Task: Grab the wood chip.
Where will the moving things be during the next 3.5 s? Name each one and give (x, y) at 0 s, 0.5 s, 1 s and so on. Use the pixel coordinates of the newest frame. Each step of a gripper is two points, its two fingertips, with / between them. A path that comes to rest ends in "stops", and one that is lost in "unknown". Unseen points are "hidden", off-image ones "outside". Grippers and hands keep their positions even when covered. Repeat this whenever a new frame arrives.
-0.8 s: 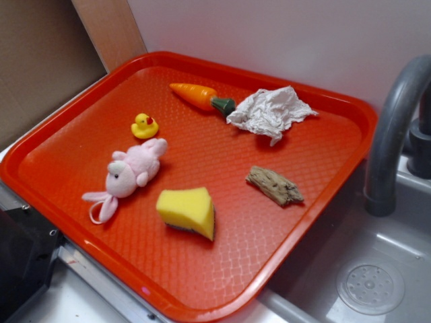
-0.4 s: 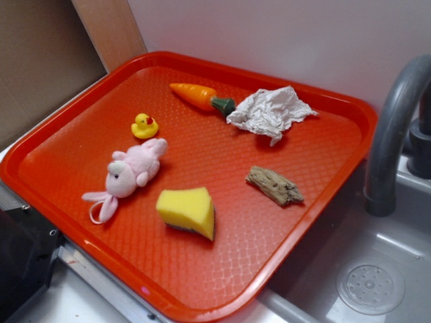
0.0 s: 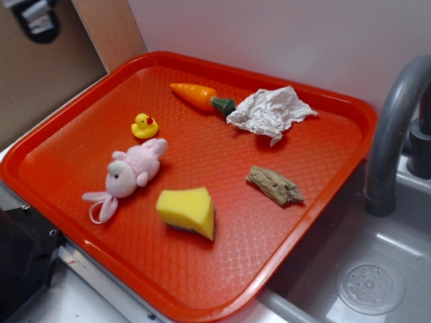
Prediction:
brown wood chip: (275, 186) (275, 186) (275, 186) (275, 186) (276, 186) (276, 184) (237, 122) (153, 44)
robot's right gripper: (51, 3)/(65, 30) (199, 20)/(183, 63) (265, 114)/(218, 151) (293, 160)/(247, 198) (307, 176)/(273, 209) (303, 187)/(280, 207) (247, 124)/(240, 153) (148, 49)/(158, 69)

